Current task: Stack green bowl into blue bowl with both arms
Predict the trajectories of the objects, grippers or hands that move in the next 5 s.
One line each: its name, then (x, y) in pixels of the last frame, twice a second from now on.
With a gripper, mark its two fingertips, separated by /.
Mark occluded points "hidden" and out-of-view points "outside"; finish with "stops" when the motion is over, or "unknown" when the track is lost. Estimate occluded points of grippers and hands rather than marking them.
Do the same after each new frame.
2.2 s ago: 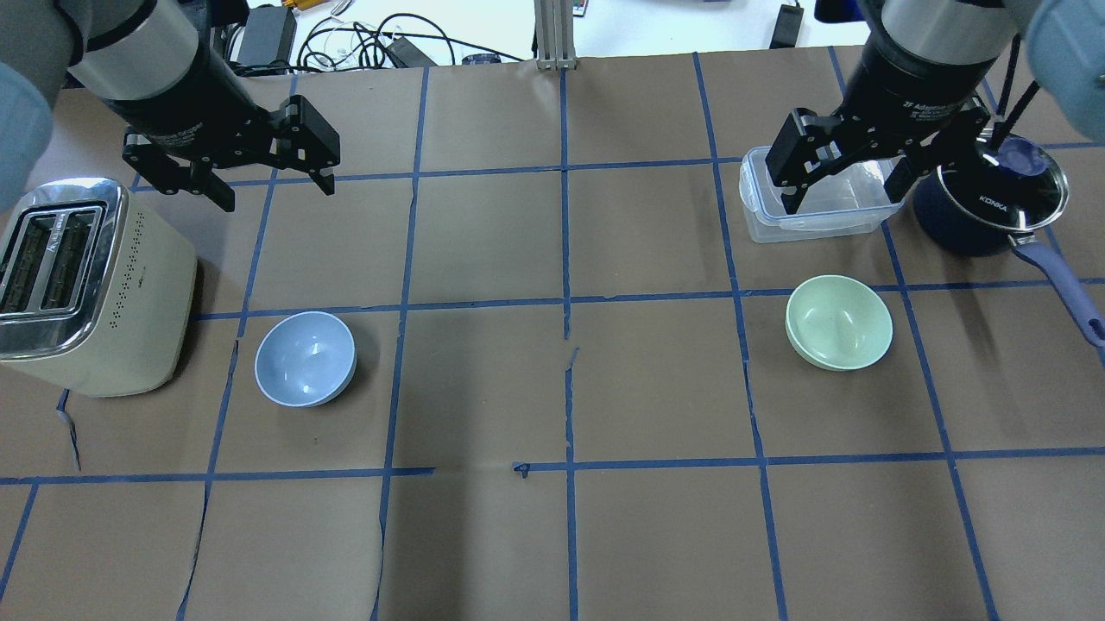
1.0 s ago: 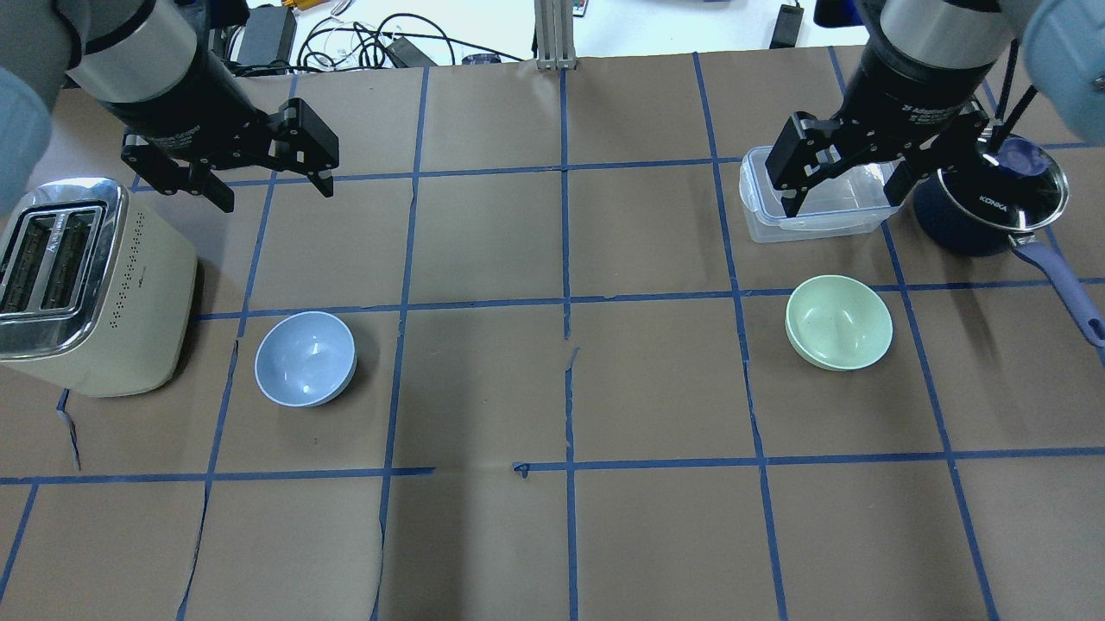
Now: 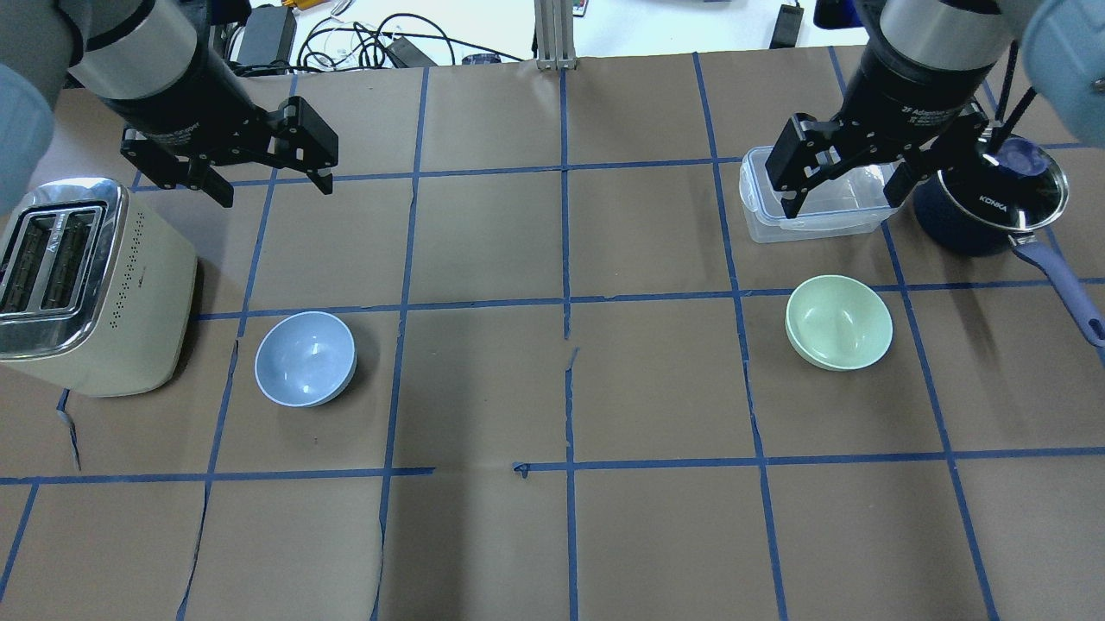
blue bowl: (306, 359) (306, 359) (306, 359) (306, 359) (306, 359) (319, 349) (344, 335) (439, 313) (543, 318) (566, 336) (573, 342)
green bowl: (839, 323) (839, 323) (839, 323) (839, 323) (839, 323) (839, 323) (839, 323) (839, 323) (839, 323) (839, 308) (841, 282)
robot's left gripper: (229, 201)/(322, 190) (223, 207)/(316, 196) (165, 277)/(244, 269) (213, 344)/(279, 334) (248, 373)/(300, 365) (272, 371)/(290, 368) (304, 349)/(307, 348) (417, 329)/(421, 328) (506, 336)/(509, 335) (533, 357)/(536, 356) (521, 331)/(539, 325)
robot's right gripper: (790, 209)/(884, 200) (792, 210)/(886, 201) (841, 193)/(935, 192) (930, 215)/(1020, 227) (909, 274)/(986, 283) (882, 299)/(952, 305) (861, 306)/(925, 315) (846, 315)/(906, 325) (849, 328)/(883, 334) (871, 321)/(875, 321) (887, 294)/(892, 295)

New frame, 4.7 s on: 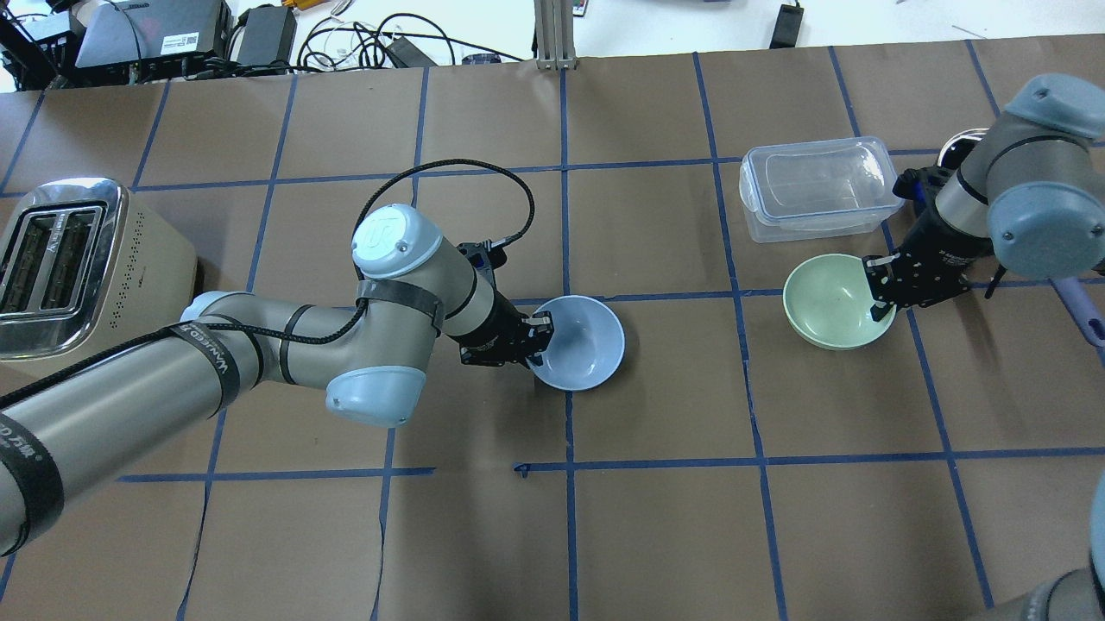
green bowl: (839, 302) (842, 271) (774, 252) (670, 260) (600, 292) (576, 315) (575, 324) (576, 330) stops
robot's left gripper: (536, 359)/(540, 358) (495, 301)/(531, 290) (340, 217)/(422, 211) (226, 195)/(322, 197) (237, 169)/(329, 168) (244, 174)/(335, 173) (245, 177)/(336, 176) (243, 182)/(334, 181) (242, 184)/(333, 182) (241, 175)/(333, 171) (241, 175)/(333, 170)
robot's right gripper: (878, 312)/(882, 313) (884, 284)/(889, 285) (825, 267)/(829, 268) (715, 272)/(720, 273) (634, 304)/(638, 305) (620, 330)/(624, 331) (604, 321)/(637, 329) (605, 262)/(668, 277) (679, 203)/(749, 216) (750, 196)/(834, 200) (744, 198)/(833, 203)

